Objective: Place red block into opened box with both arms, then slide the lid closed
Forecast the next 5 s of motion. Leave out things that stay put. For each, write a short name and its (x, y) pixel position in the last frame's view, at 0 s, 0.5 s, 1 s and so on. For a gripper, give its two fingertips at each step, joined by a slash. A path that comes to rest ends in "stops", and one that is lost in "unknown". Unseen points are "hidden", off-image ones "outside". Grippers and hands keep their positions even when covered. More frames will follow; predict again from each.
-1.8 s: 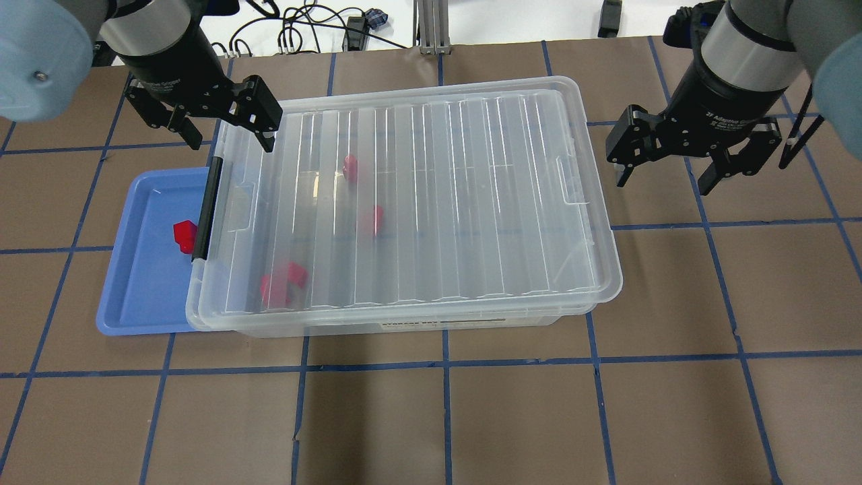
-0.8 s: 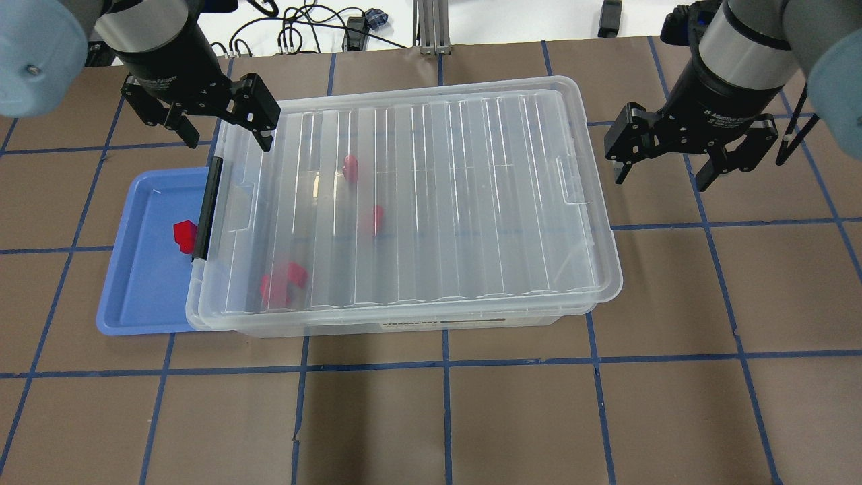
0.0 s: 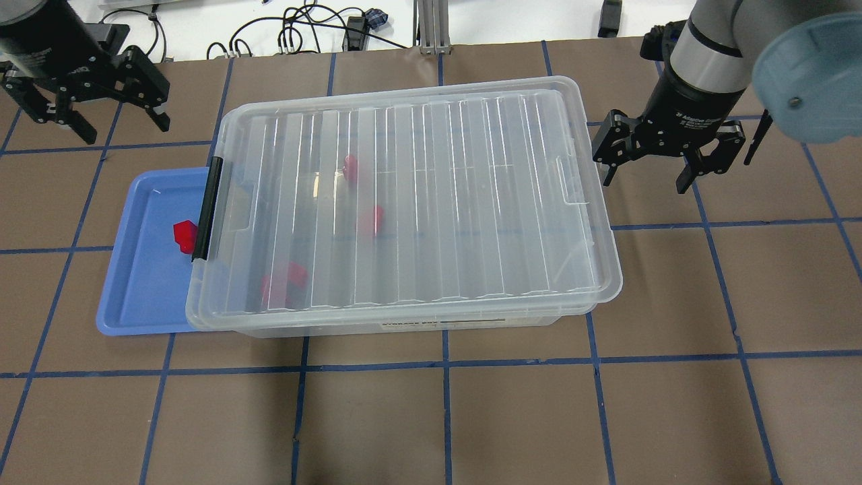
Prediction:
red block: (185, 236) (185, 236) (185, 236) (185, 236) (185, 236) (183, 234) (187, 226) (218, 204) (250, 182) (278, 167) (288, 196)
clear plastic lid: (405, 201) (405, 201) (405, 201) (405, 201) (406, 200) (414, 199) (437, 198) (474, 197) (511, 196) (544, 195) (555, 195)
robot's left gripper: (98, 138)/(166, 127) (94, 152)/(152, 137) (113, 183)/(163, 167) (133, 213)/(179, 196) (158, 234)/(202, 221) (171, 244)/(205, 236) (174, 227)/(191, 223) (151, 164)/(170, 161) (230, 149)/(250, 147) (271, 169)/(291, 168) (282, 198)/(300, 197)
robot's right gripper: (607, 180)/(675, 188) (592, 166)/(653, 172) (586, 173)/(645, 179) (585, 177)/(643, 183) (585, 180)/(642, 185) (593, 177)/(650, 181) (615, 176)/(673, 176) (669, 176)/(728, 171) (704, 176)/(762, 168) (724, 179)/(781, 169) (736, 181)/(793, 170)

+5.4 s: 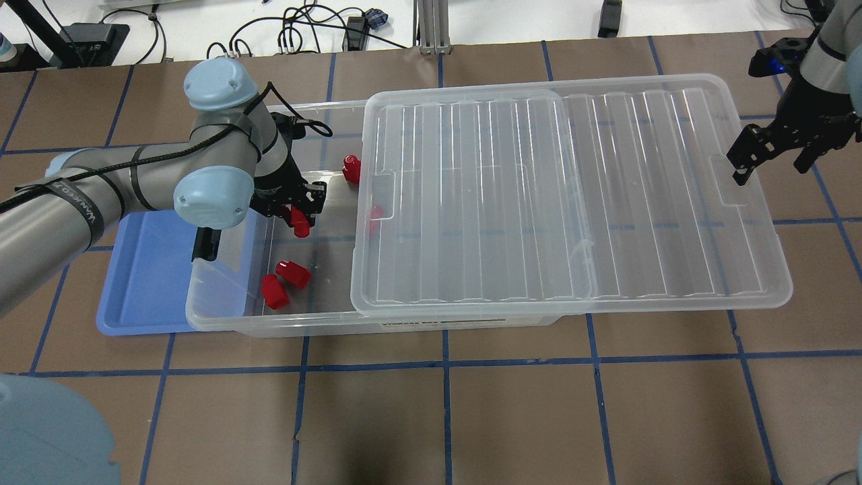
clear plastic lid: (559, 195) (559, 195) (559, 195) (559, 195) (559, 195) (559, 195) (557, 195) (549, 195) (518, 195) (476, 196) (443, 198)
robot's left gripper: (294, 222)/(312, 221) (287, 222)/(321, 219) (253, 178)/(309, 173) (208, 135)/(275, 128) (192, 163)/(259, 157) (190, 169)/(256, 162) (184, 153)/(252, 145) (184, 152)/(252, 145) (187, 154)/(254, 146) (181, 150)/(250, 143) (179, 151)/(248, 143)
robot's right gripper: (740, 179)/(797, 169) (747, 161)/(808, 151) (769, 138)/(836, 127) (770, 139)/(837, 128) (780, 151)/(844, 143) (784, 160)/(846, 155) (762, 170)/(822, 165) (749, 172)/(809, 167) (720, 167)/(780, 163) (669, 164)/(729, 161) (636, 167)/(697, 166)

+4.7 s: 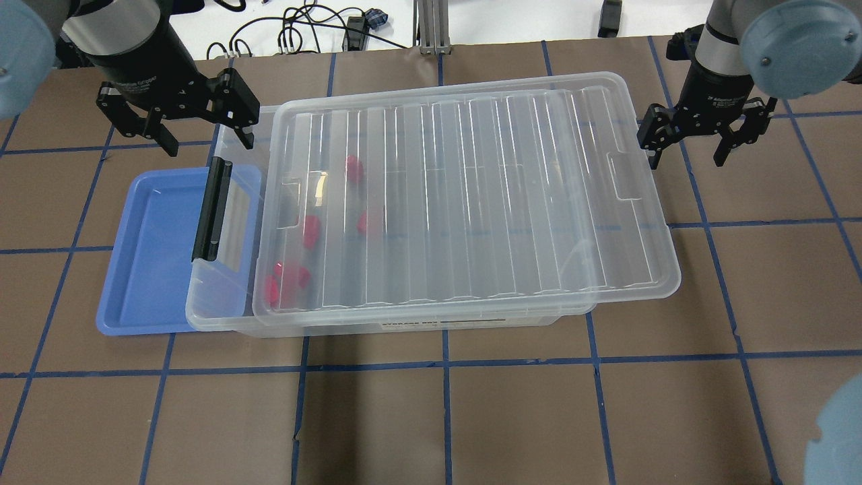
clear plastic lid: (458, 197) (433, 199) (418, 199) (412, 199) stops
robot's right gripper: (655, 165)/(715, 162) (625, 168)/(685, 167) (614, 168)/(675, 168) (607, 165)/(667, 167) (615, 135)/(679, 136) (600, 131)/(670, 130) (613, 164)/(687, 162) (627, 164)/(702, 163) (628, 163)/(705, 162) (631, 163)/(709, 162) (632, 161)/(712, 160)

